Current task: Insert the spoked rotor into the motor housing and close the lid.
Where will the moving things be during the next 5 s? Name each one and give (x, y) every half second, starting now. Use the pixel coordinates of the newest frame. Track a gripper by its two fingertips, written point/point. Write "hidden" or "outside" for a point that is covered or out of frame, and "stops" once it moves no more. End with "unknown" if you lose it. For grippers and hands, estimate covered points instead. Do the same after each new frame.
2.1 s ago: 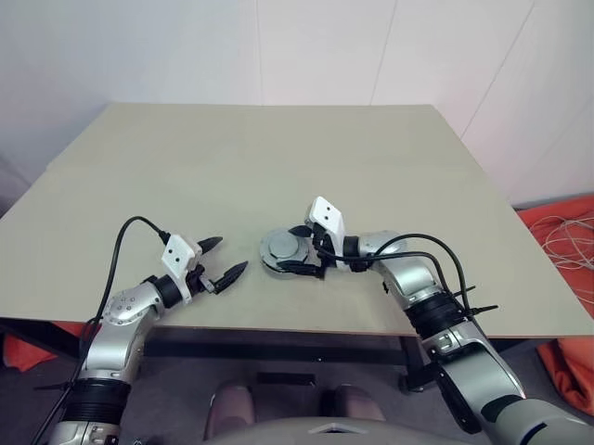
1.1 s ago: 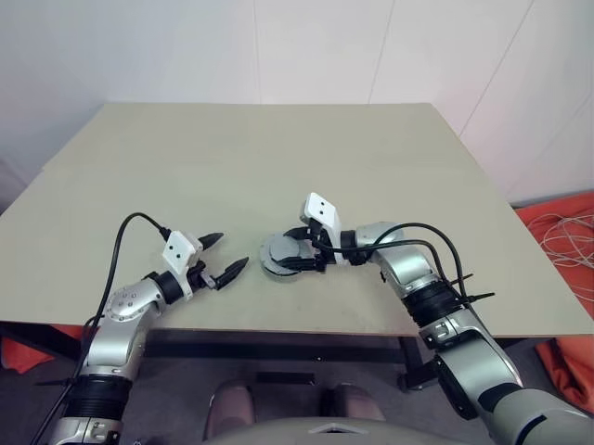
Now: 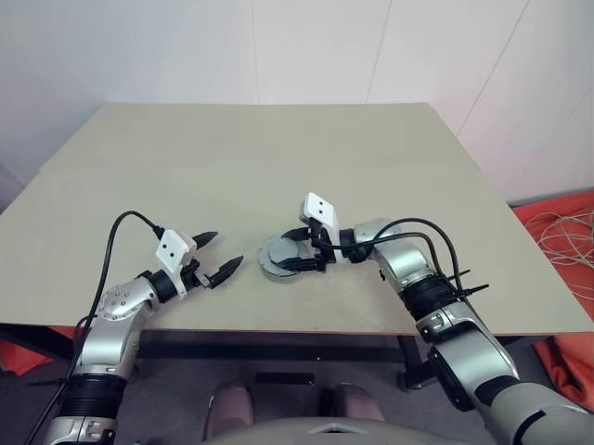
left gripper: (218, 233)/(244, 256) (219, 230)/(244, 253) (233, 232)/(249, 244) (265, 235)/(266, 237) (266, 242)/(269, 244) (272, 241)/(274, 243) (275, 241)/(277, 243) (274, 241)/(276, 243) (274, 241)/(276, 243) (256, 234)/(255, 238) (233, 226)/(230, 232)
right gripper: (280, 235)/(276, 264) (280, 236)/(276, 265) (280, 237)/(276, 266) (278, 237)/(274, 267) (279, 240)/(275, 269) (294, 234)/(285, 260) (313, 253)/(309, 258) (315, 270)/(304, 256) (301, 276)/(290, 260) (299, 271)/(291, 257) (301, 265)/(295, 252)

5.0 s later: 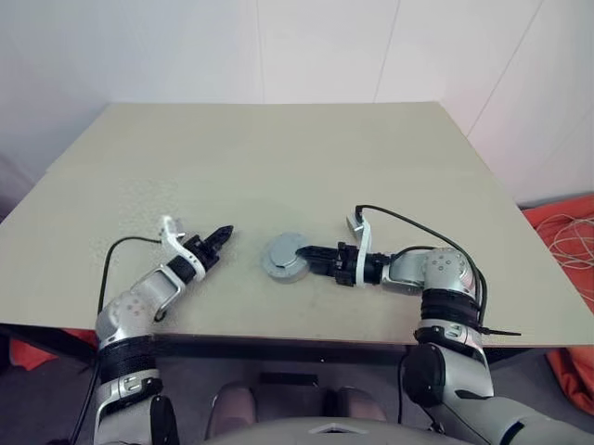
gray round lid: (286, 255) (284, 244) (277, 232) (270, 221) (265, 225) (264, 223) (259, 221) (215, 193) (167, 181) (164, 207) (174, 207)
gray motor housing: (286, 261) (284, 249) (277, 237) (270, 225) (265, 229) (264, 227) (259, 225) (215, 197) (169, 185) (166, 210) (175, 211)
left gripper: (233, 226)/(230, 232) (243, 228)/(240, 242) (250, 223)/(249, 244) (258, 219)/(259, 246) (261, 218)/(256, 238) (261, 217)/(255, 237) (255, 215)/(250, 235) (210, 185)/(210, 203) (163, 172)/(167, 188) (159, 198)/(164, 212) (170, 196)/(174, 213)
right gripper: (301, 265)/(295, 252) (300, 253)/(294, 238) (295, 243)/(290, 228) (290, 234)/(285, 217) (286, 237)/(281, 220) (285, 237)/(279, 217) (290, 243)/(278, 220) (298, 234)/(291, 224) (301, 228)/(296, 225) (305, 227)/(298, 228) (316, 224)/(301, 241)

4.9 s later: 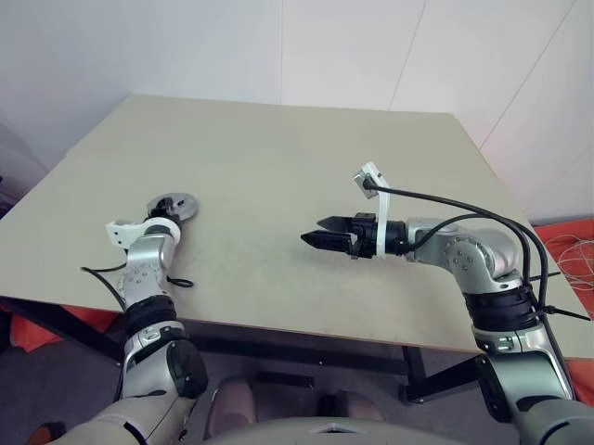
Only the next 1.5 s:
left gripper: (169, 197)/(173, 212) (173, 192)/(181, 218) (172, 196)/(200, 201) (189, 198)/(232, 190)
right gripper: (316, 222)/(301, 236) (315, 230)/(302, 261) (320, 227)/(307, 259) (329, 223)/(316, 254)

